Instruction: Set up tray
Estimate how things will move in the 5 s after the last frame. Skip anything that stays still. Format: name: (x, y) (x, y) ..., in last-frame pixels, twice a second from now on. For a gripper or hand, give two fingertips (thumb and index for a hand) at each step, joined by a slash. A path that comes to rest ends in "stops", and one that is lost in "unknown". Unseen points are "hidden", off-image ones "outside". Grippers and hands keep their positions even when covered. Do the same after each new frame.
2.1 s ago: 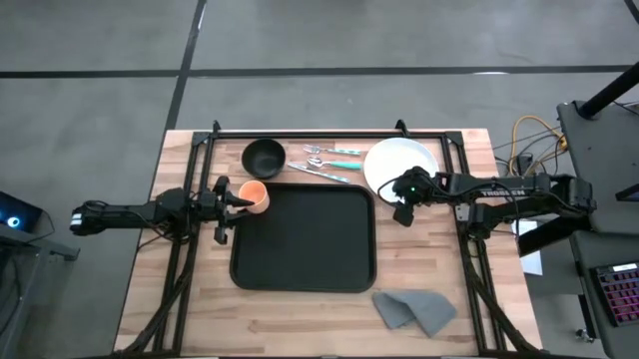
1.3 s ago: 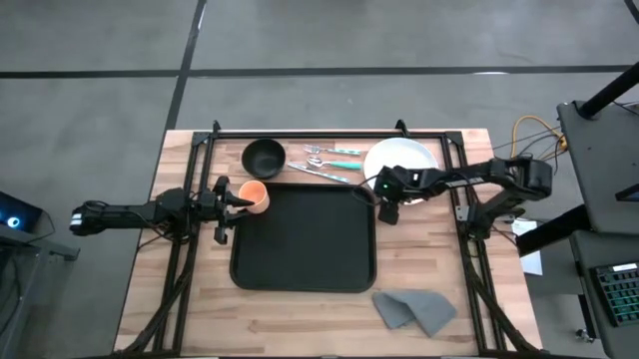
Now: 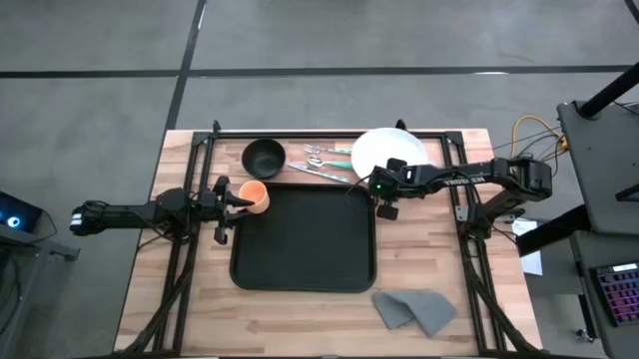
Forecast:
white plate: (390, 160) (367, 172) (343, 189) (320, 221) (302, 239) (287, 247) (277, 248) stops
robot's right gripper: (381, 190)/(381, 190) (371, 194)/(371, 194) (362, 219)/(362, 219) (352, 246)/(352, 246) (333, 258)/(333, 257) (320, 261)/(320, 261) (311, 263)/(311, 263) (310, 264)/(310, 264) (309, 264)/(309, 264) (307, 263)/(307, 263) (308, 265)/(303, 262)

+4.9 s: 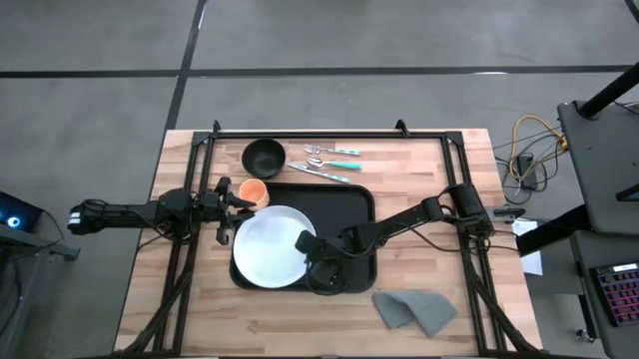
robot's right gripper: (308, 265)/(304, 262) (306, 266)/(302, 261) (306, 266)/(301, 261) (306, 267)/(303, 262) (300, 246)/(296, 240) (301, 216)/(298, 212) (293, 173)/(290, 169) (290, 170)/(287, 167) (285, 165)/(282, 161) stops

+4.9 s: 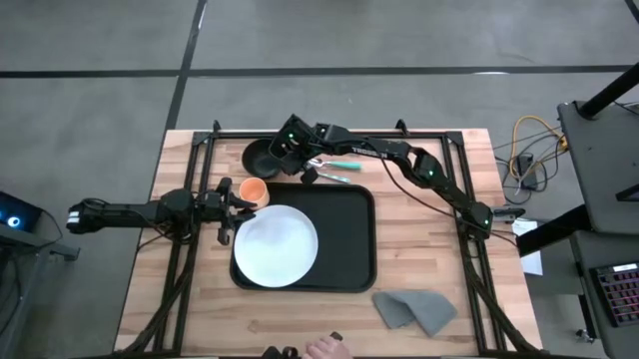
black bowl: (264, 159) (263, 158) (264, 157) (267, 155) (272, 142) (272, 130) (278, 134) (284, 154) (283, 185) (282, 215) (274, 231)
human hand: (303, 357)/(308, 346) (301, 356)/(307, 347) (299, 357)/(297, 350) (300, 357)/(294, 351) (302, 357)/(296, 352) outside outside outside outside outside outside
robot's right gripper: (281, 167)/(279, 163) (280, 169)/(278, 166) (279, 168)/(277, 165) (282, 172)/(280, 169) (283, 163)/(283, 163) (279, 151)/(279, 151) (289, 153)/(289, 153) (302, 184)/(302, 184) (304, 218)/(304, 218) (303, 232)/(303, 232) (296, 247)/(296, 247)

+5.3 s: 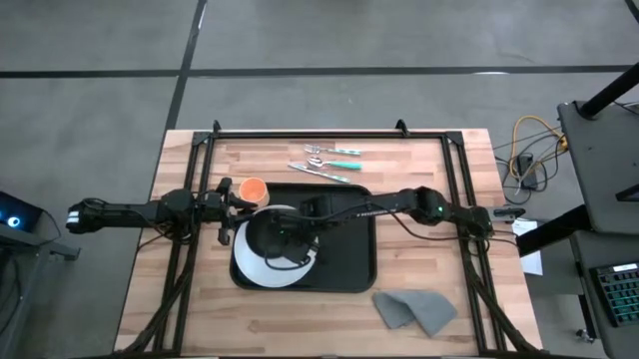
robot's right gripper: (292, 248)/(292, 248) (298, 253)/(298, 253) (296, 253)/(296, 253) (295, 253)/(295, 253) (295, 248)/(290, 245) (294, 247)/(288, 242) (294, 243)/(290, 237) (307, 237)/(304, 230) (337, 244)/(335, 238) (343, 260)/(340, 253) (367, 259)/(365, 253)

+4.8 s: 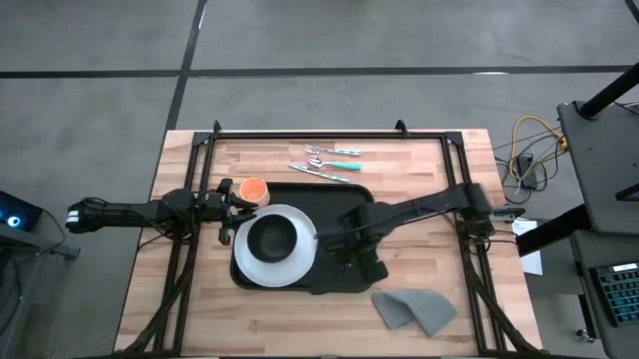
grey cloth napkin: (415, 310) (415, 310) (415, 310) (415, 310) (415, 310) (415, 310) (411, 313) (400, 319) (390, 325) (366, 313) (334, 290)
robot's right gripper: (361, 257)/(359, 251) (389, 261)/(388, 254) (396, 287)/(394, 281) (396, 298)/(395, 291) (398, 306)/(397, 298) (402, 303)/(400, 290) (401, 306)/(399, 292) (402, 300)/(402, 298) (394, 307)/(394, 307) (362, 320)/(362, 319) (342, 280)/(342, 280)

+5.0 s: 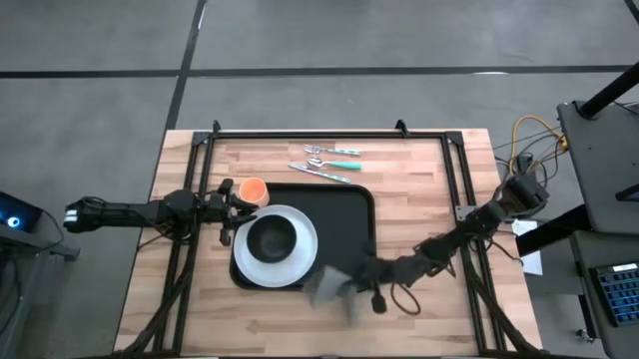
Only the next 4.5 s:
grey cloth napkin: (334, 290) (345, 269) (348, 254) (350, 254) (351, 258) (353, 260) (356, 261) (358, 263) (356, 257) (353, 250)
robot's right gripper: (342, 280)/(342, 280) (350, 256)/(350, 256) (356, 240)/(356, 240) (354, 245)/(354, 245) (359, 249)/(359, 241) (357, 245)/(354, 229) (357, 257)/(349, 242) (352, 259)/(344, 246) (344, 248)/(342, 235) (344, 236)/(346, 223)

